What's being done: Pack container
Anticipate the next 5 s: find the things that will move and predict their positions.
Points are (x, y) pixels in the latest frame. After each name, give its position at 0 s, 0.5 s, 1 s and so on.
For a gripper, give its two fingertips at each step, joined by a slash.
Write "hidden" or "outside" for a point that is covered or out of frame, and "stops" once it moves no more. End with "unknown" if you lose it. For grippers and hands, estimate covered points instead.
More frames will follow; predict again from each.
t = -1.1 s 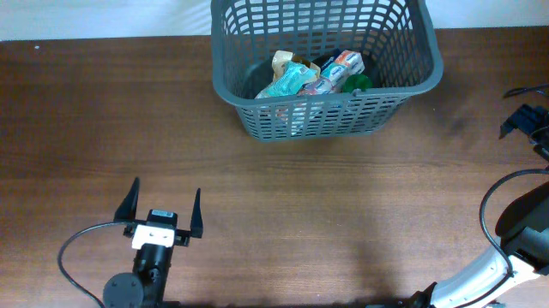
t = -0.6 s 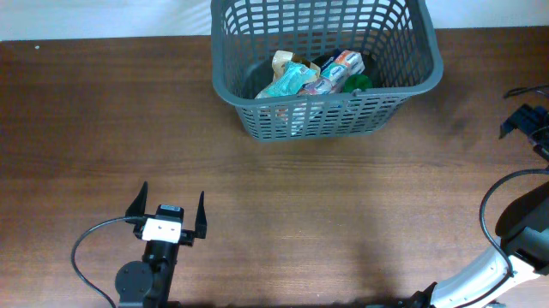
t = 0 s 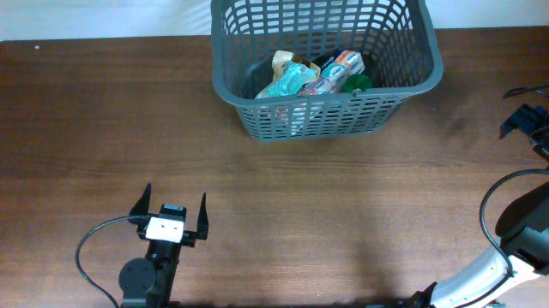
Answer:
robot's right gripper: (504, 138)/(543, 168) (504, 138)/(543, 168) (504, 139)/(543, 168) (514, 135)/outside outside outside (505, 139)/outside (482, 165)/(542, 168) (455, 176)/(514, 175) (444, 175)/(501, 173) (407, 172)/(456, 172)

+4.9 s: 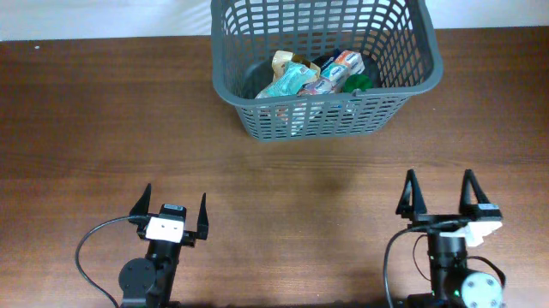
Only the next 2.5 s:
robot's right gripper: (413, 171)/(462, 171) (396, 178)/(441, 178) (390, 183)/(433, 184) stops

